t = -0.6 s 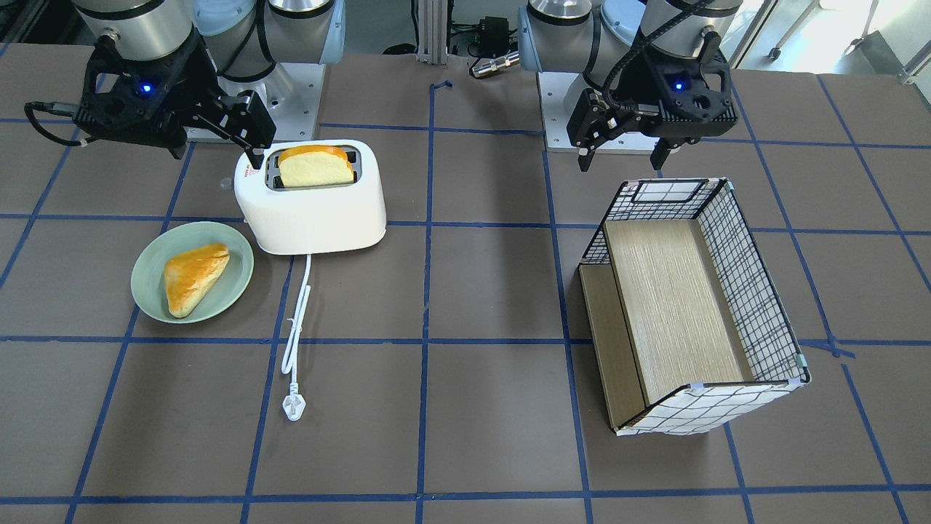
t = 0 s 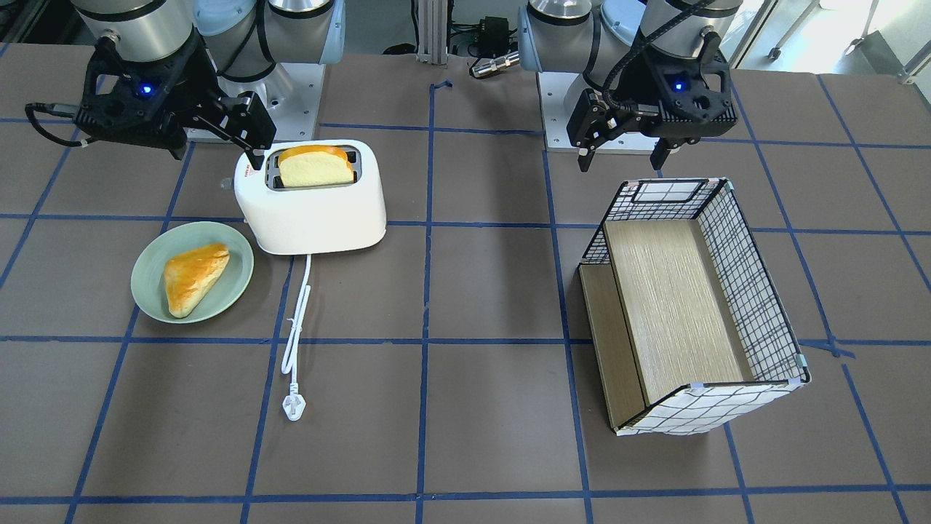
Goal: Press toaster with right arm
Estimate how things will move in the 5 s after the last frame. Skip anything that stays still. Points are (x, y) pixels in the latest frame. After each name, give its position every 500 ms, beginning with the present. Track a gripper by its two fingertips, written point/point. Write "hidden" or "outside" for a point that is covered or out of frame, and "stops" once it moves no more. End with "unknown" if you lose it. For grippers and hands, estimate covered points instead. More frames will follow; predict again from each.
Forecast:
robot's right gripper: (256, 164)/(184, 154) (255, 165)/(183, 155) (255, 171)/(183, 160) (254, 173)/(184, 162) (243, 177)/(173, 167) (216, 185)/(162, 178) (175, 195)/(175, 195) (173, 198)/(172, 198) (183, 195)/(182, 195) (188, 185)/(188, 185) (213, 180)/(213, 180)

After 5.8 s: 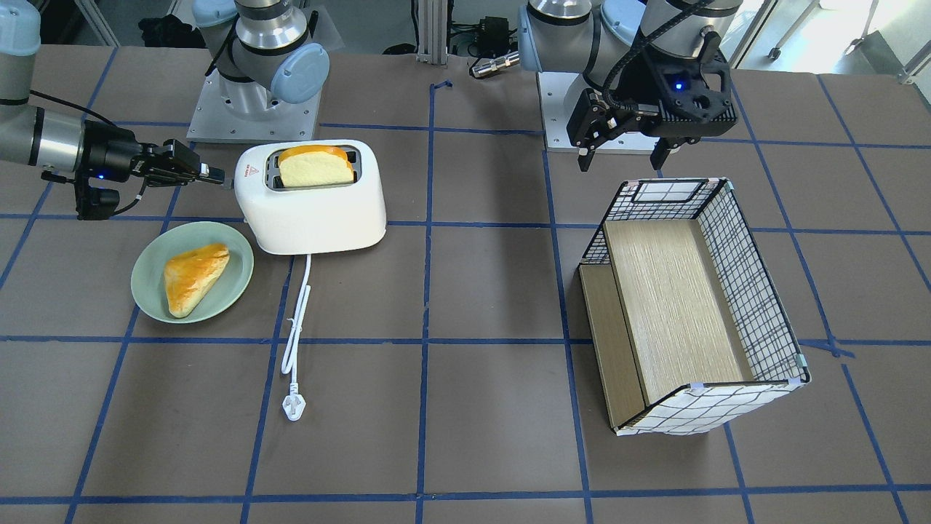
robot's right gripper: (223, 178)/(223, 178) (226, 180)/(226, 181) (229, 185)/(229, 185) (230, 190)/(230, 190) (236, 194)/(236, 194) (229, 193)/(229, 193) (202, 185)/(201, 186) (134, 182)/(105, 180) (106, 184)/(53, 171) (200, 197)/(133, 182) (246, 196)/(177, 180)

